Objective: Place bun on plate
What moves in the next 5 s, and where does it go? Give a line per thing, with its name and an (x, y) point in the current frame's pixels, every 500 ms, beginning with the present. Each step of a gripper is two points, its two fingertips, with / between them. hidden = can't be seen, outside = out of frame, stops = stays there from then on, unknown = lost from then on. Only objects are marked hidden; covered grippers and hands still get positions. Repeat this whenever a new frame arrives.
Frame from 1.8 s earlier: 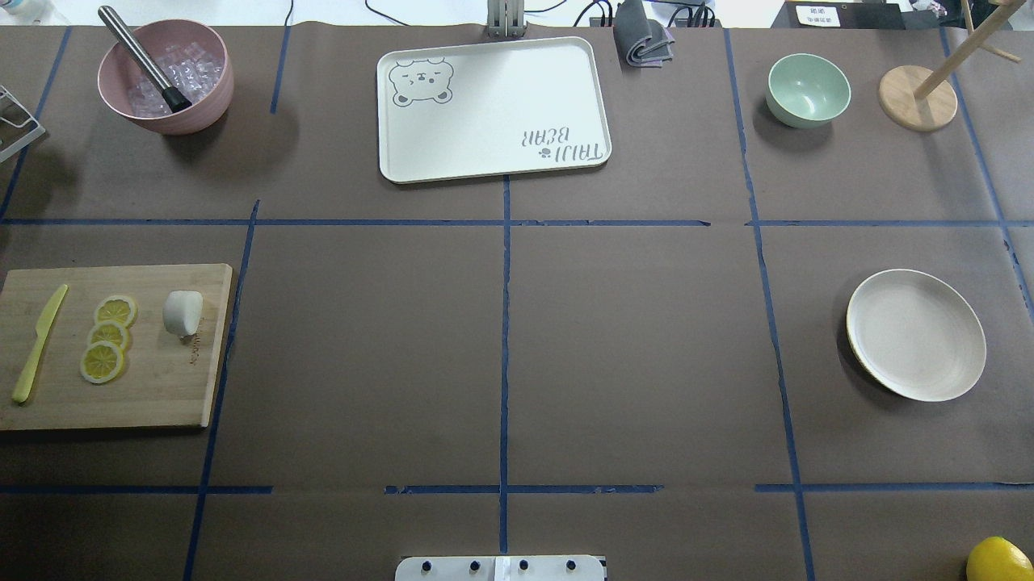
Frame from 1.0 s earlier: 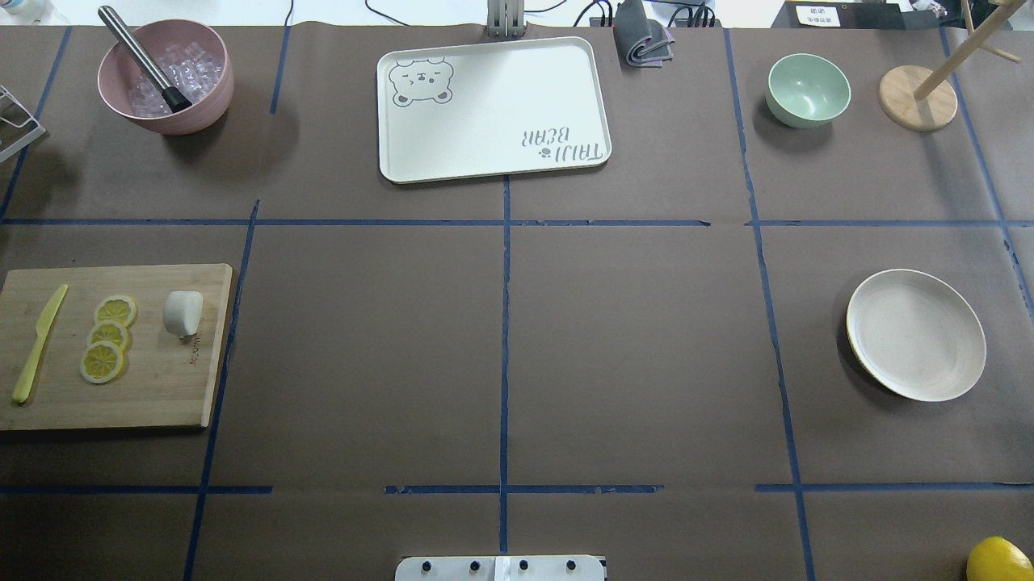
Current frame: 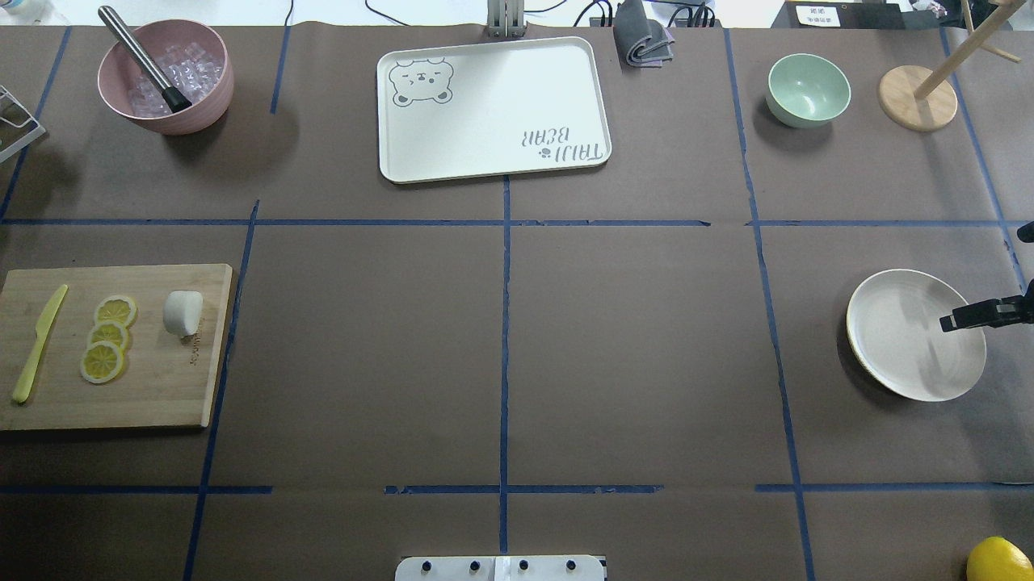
round cream plate: (916, 334) (913, 336) (886, 331) (823, 315) (712, 298) (588, 301) (519, 309) (509, 317) (498, 326) stops
robot's right gripper: (942, 325)/(990, 320) (950, 334)/(970, 332) (949, 328)/(952, 327) (886, 302)/(888, 302) (768, 297)/(770, 297) (644, 297)/(647, 297) (565, 324)/(568, 324) (554, 325)/(580, 331) (614, 272)/(675, 282) (766, 219)/(826, 212) (973, 211)/(1030, 187)

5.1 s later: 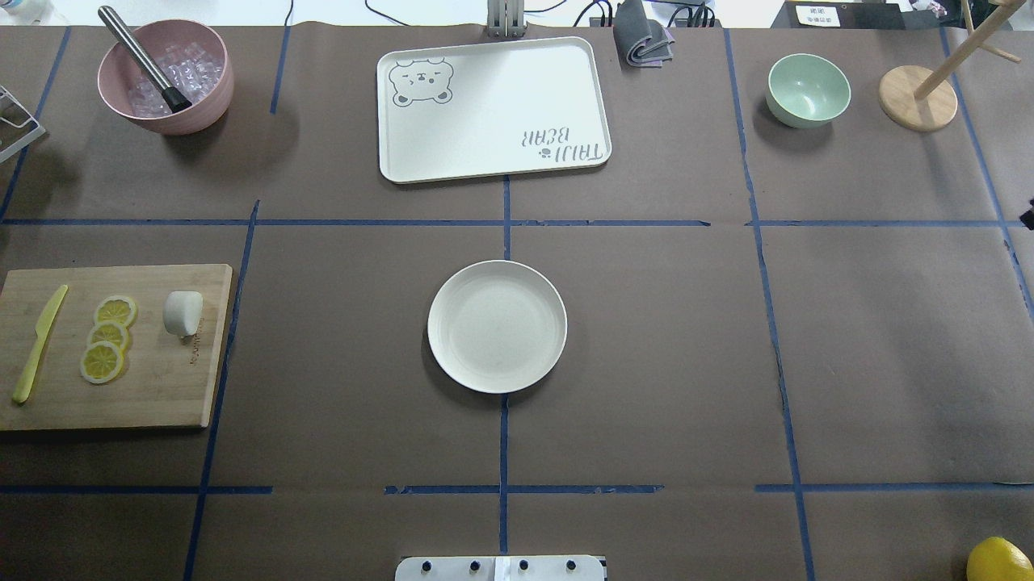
white bun: (183, 313) (183, 313) (183, 313) (183, 313) (183, 313) (183, 313) (183, 313) (220, 311) (332, 306) (443, 301) (468, 309)
robot's left gripper: outside outside outside outside/(42, 235) (94, 270)/(156, 271) (138, 312)/(199, 315) (154, 320)/(205, 323) (193, 316)/(202, 317) (296, 297)/(302, 297) (440, 307)/(446, 306) (489, 326)/(500, 325)
robot's right gripper: (1028, 226)/outside outside outside stops

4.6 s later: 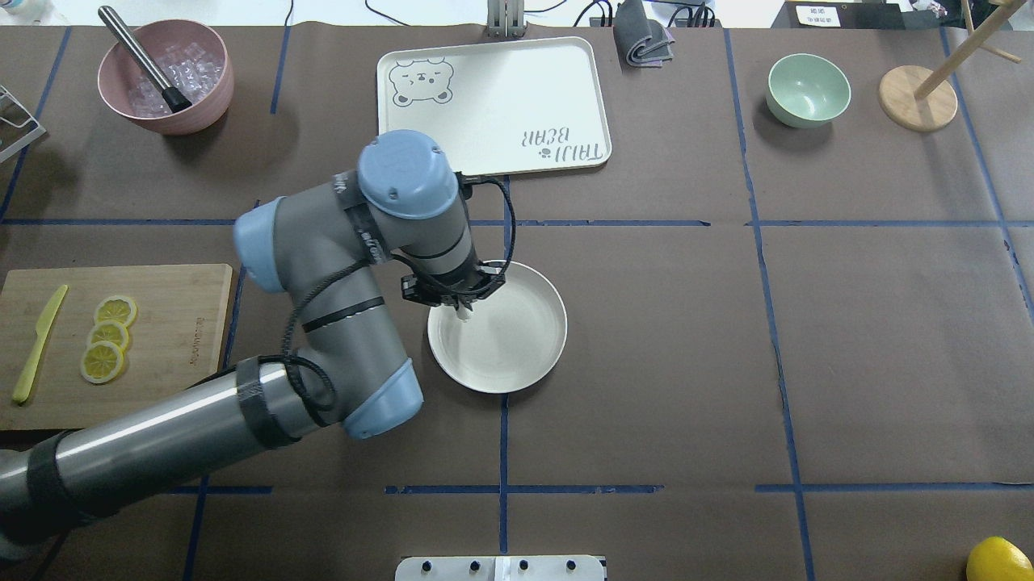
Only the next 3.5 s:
white bun: (462, 300) (469, 310) (477, 321) stops
robot's left gripper: (457, 307)/(463, 306) (490, 330)/(502, 328) (471, 324)/(512, 319) (401, 295)/(464, 294) (233, 253)/(297, 266) outside/(35, 222) outside outside

